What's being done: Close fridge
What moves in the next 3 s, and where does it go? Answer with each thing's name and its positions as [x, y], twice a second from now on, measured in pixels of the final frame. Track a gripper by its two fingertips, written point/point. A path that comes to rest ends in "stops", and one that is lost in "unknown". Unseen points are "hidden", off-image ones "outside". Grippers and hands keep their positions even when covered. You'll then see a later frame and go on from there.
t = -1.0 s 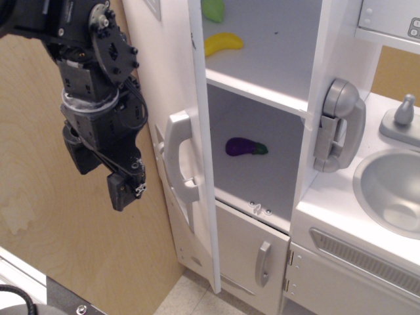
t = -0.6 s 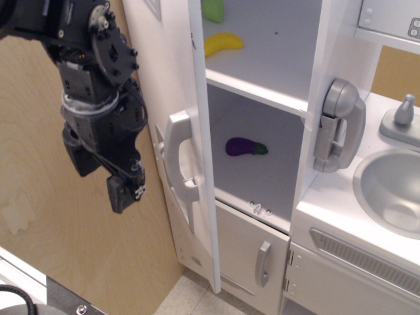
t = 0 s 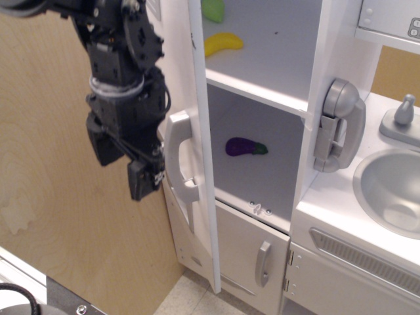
white fridge door: [176, 118] [182, 117] [196, 116] [211, 112] [218, 109] [223, 105] [226, 103]
black robot gripper: [106, 164]/[136, 199] [125, 138]/[159, 169] [148, 128]/[183, 157] [180, 122]/[219, 148] [204, 109]/[246, 131] [220, 97]/[264, 116] [226, 93]/[270, 110]

